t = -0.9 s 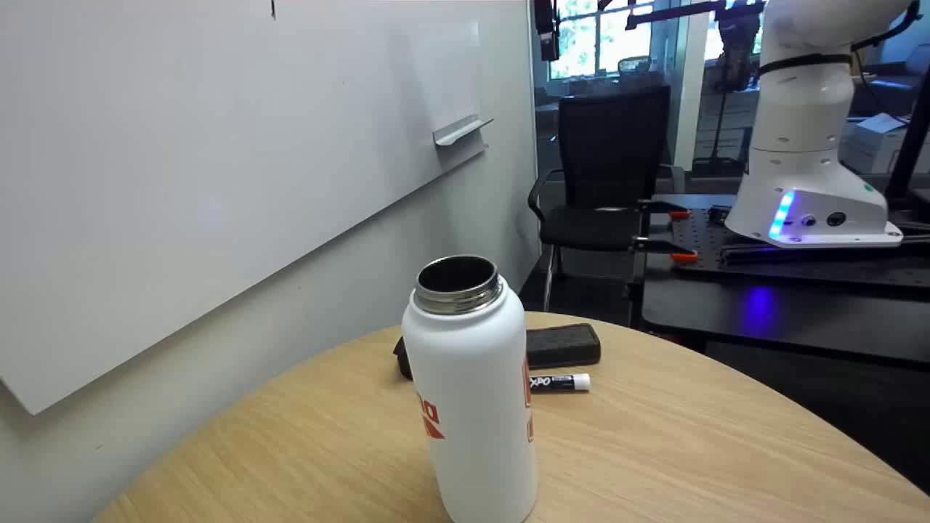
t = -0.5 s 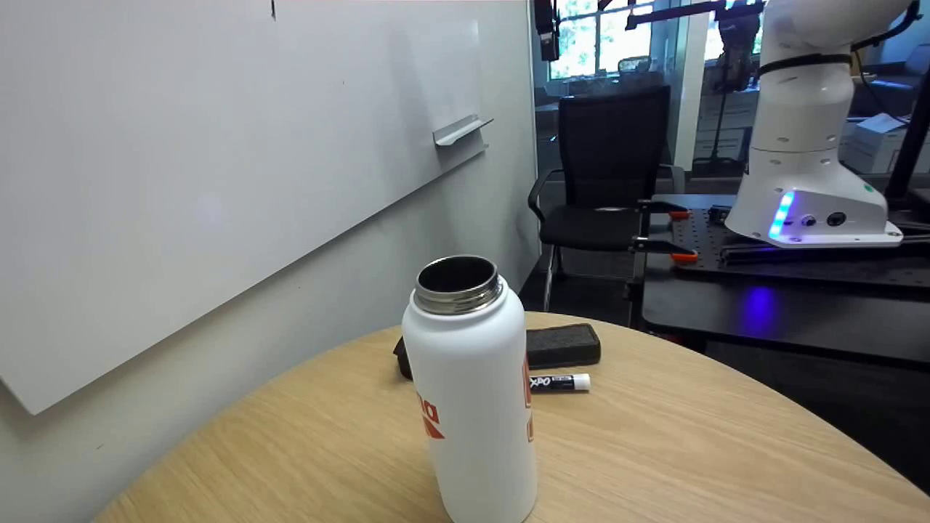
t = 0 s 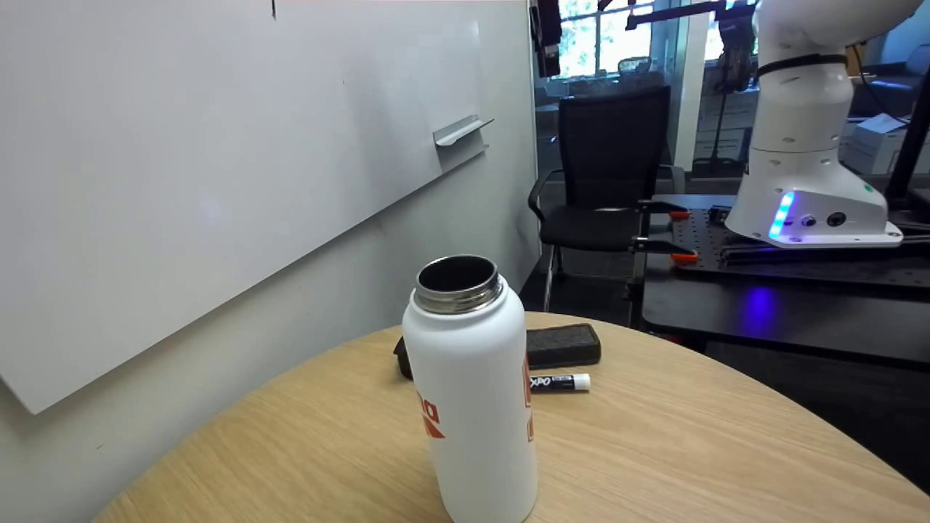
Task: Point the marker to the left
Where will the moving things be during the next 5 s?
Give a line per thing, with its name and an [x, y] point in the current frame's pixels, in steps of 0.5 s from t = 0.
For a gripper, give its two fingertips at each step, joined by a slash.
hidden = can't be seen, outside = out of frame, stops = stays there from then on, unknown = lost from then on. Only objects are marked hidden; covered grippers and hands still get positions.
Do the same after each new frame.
gripper: [544, 78]/[553, 78] [550, 100]/[576, 101] [548, 103]/[573, 104] [550, 182]/[580, 201] [564, 251]/[600, 279] [569, 262]/[606, 292] [553, 300]/[582, 340] [548, 335]/[571, 382] [551, 364]/[569, 415] [554, 376]/[567, 424] [551, 389]/[557, 411]

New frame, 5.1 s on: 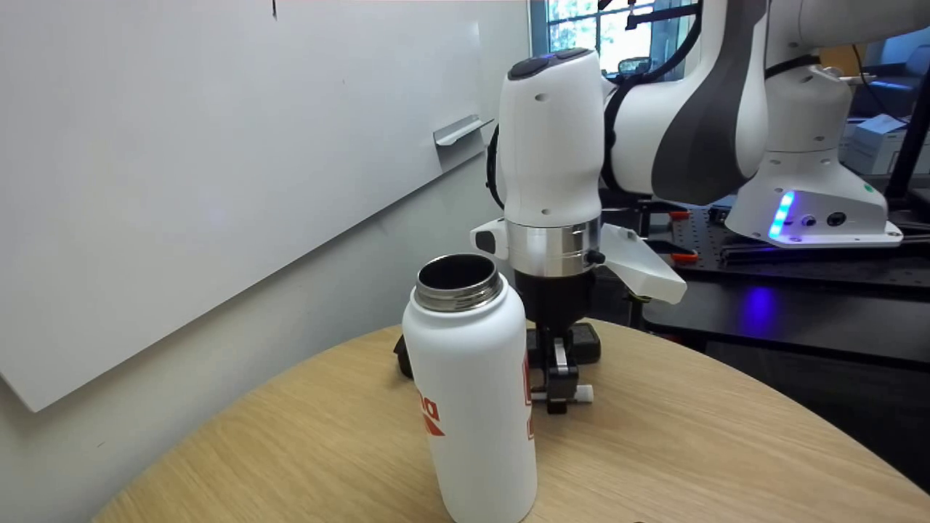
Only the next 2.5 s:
black and white Expo marker: [545, 394] [572, 405] [669, 413] [677, 423] [669, 433] [662, 444]
gripper: [551, 390]/[555, 409] [571, 401]/[577, 413] [668, 398]/[685, 409] [688, 409]/[710, 417] [657, 422]/[678, 428] [647, 430]/[685, 438]

